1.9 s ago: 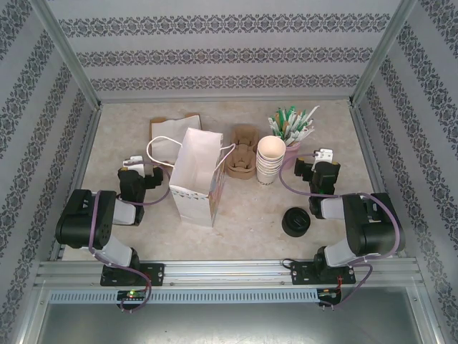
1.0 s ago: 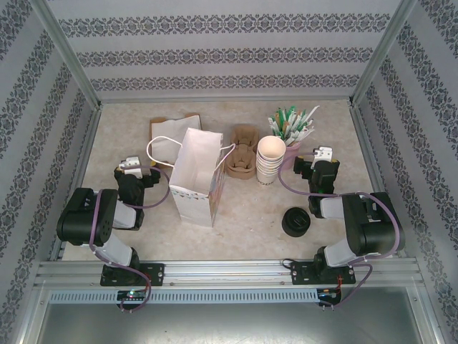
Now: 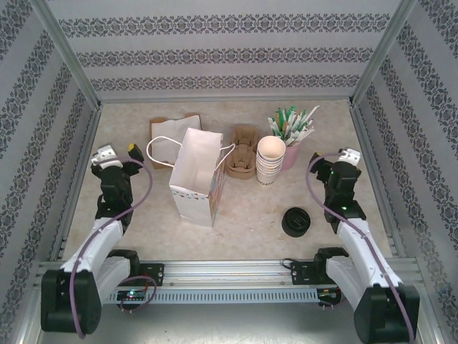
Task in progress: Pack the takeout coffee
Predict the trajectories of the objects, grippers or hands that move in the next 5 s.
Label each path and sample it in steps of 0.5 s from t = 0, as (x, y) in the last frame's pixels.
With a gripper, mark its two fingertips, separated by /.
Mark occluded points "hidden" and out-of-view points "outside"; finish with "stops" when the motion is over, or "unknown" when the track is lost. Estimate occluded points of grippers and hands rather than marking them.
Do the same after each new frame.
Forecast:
black paper cup: (270, 153) (270, 153) (270, 153) (270, 153) (270, 153) (270, 153) (271, 151) (273, 145) (274, 147) (271, 162) (261, 181)
robot's left gripper: (104, 157)/(130, 146) (108, 175)/(130, 159) (131, 178)/(147, 170) (136, 182)/(150, 176) (136, 182)/(149, 177) (137, 182)/(149, 177) (137, 182)/(148, 177) (138, 182)/(148, 177) (137, 182)/(148, 177) (136, 183)/(146, 177) (137, 186)/(147, 180)
robot's right gripper: (320, 155)/(345, 165) (328, 158)/(346, 174) (293, 161)/(302, 167) (285, 152)/(293, 157) (283, 149)/(290, 154) (284, 150)/(287, 153) (284, 150)/(285, 152) (285, 148)/(286, 148) (293, 136)/(294, 136) (294, 150)/(295, 150) (270, 189)/(270, 189)

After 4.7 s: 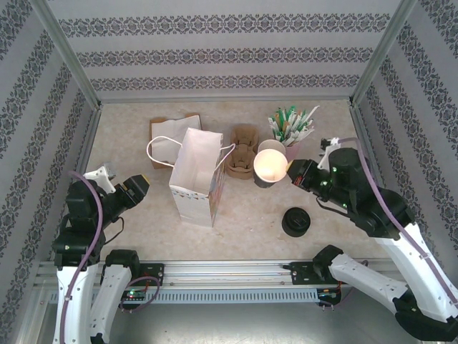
black paper cup: (270, 168) (256, 190) (246, 207) (250, 207) stops
robot's left gripper: (136, 184)/(147, 178) (138, 188)/(148, 182) (140, 192)/(150, 186) (140, 192)/(150, 186) (140, 192)/(151, 186) (138, 191)/(151, 185) (141, 186)/(155, 182) (145, 186)/(159, 182) stops
robot's right gripper: (288, 166)/(288, 166) (265, 197)/(265, 198) (261, 202)/(262, 202) (262, 200)/(267, 202) (269, 176)/(289, 174) (288, 216)/(300, 190) (303, 235)/(305, 207) (297, 228)/(297, 201) (295, 231)/(295, 206) stops

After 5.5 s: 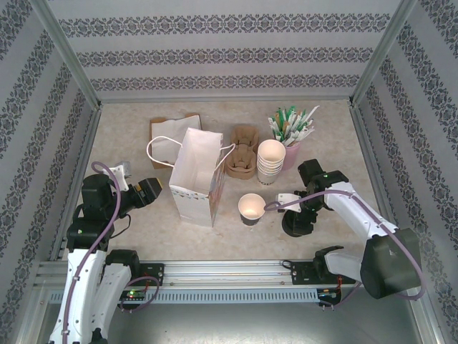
black plastic lid: (296, 220) (296, 220) (296, 220) (297, 219) (292, 215) (271, 208) (259, 205) (255, 206) (252, 206) stops
robot's right gripper: (295, 229)/(296, 207) (295, 228)/(296, 207) (296, 229)/(297, 208) (297, 226)/(297, 206) (294, 223)/(292, 201) (275, 215)/(269, 193) (262, 212)/(255, 190) (257, 215)/(249, 194) (256, 215)/(248, 194) stops

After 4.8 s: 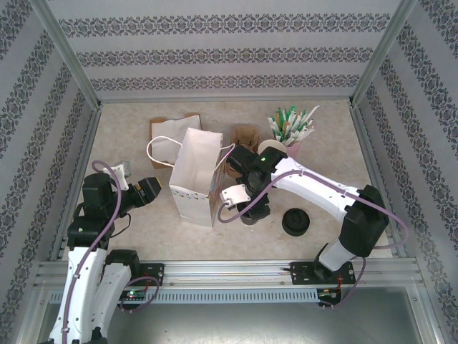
robot's left gripper: (146, 186)/(159, 182) (146, 186)/(159, 182) (146, 186)/(159, 182) (145, 186)/(159, 181) (145, 186)/(158, 181) (144, 186)/(158, 181) (143, 186)/(157, 181) (144, 186)/(156, 181) (147, 196)/(155, 192) (158, 210)/(164, 205) (191, 225)/(199, 223)
robot's right gripper: (254, 215)/(245, 192) (253, 214)/(245, 194) (252, 215)/(245, 197) (251, 216)/(246, 198) (247, 215)/(244, 197) (251, 217)/(251, 197) (252, 216)/(255, 193) (254, 219)/(257, 196) (254, 218)/(257, 198) (254, 217)/(258, 197) (254, 212)/(259, 194)

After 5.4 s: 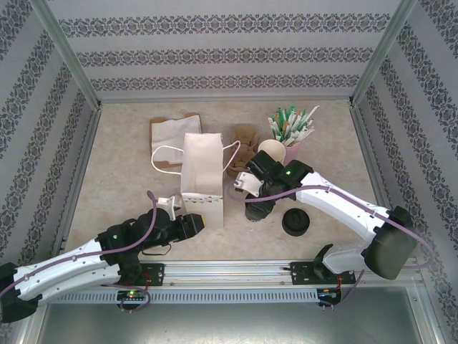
black paper cup: (256, 206) (257, 207) (258, 212) (255, 220) (258, 225) stops
black plastic lid: (258, 203) (259, 203) (260, 209) (258, 216) (260, 221) stops
white paper bag: (203, 180) (201, 174) (203, 169) stops
robot's left gripper: (199, 224)/(206, 222) (197, 208)/(203, 205) (191, 199)/(197, 196) (204, 222)/(210, 219) (227, 232)/(234, 229) (234, 226)/(241, 223) (240, 227)/(246, 224) (242, 226)/(248, 222) stops
robot's right gripper: (253, 210)/(261, 192) (253, 210)/(263, 193) (255, 218)/(265, 200) (255, 226)/(260, 205) (259, 231)/(260, 209) (256, 231)/(255, 208) (255, 231)/(255, 208) (255, 230)/(255, 208) (255, 231)/(254, 209) (254, 232)/(253, 210) (253, 229)/(254, 202)

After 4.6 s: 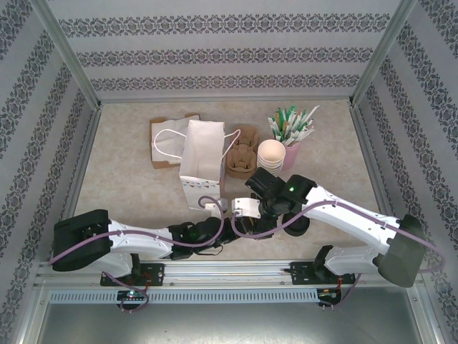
robot's left gripper: (243, 226)/(252, 221) (242, 225)/(251, 221) (242, 224)/(252, 221) (242, 224)/(253, 221) (242, 224)/(253, 220) (243, 224)/(254, 220) (243, 224)/(253, 220) (243, 223)/(254, 220) (241, 221)/(253, 219) (243, 218)/(256, 216) (235, 202)/(250, 205)
robot's right gripper: (254, 232)/(253, 209) (254, 227)/(256, 199) (264, 210)/(278, 190) (275, 212)/(282, 214) (279, 220)/(282, 221) (275, 219)/(278, 220) (274, 218)/(275, 219) (274, 217)/(276, 217) (275, 216)/(278, 217) (275, 213)/(279, 214) (277, 162)/(287, 160)

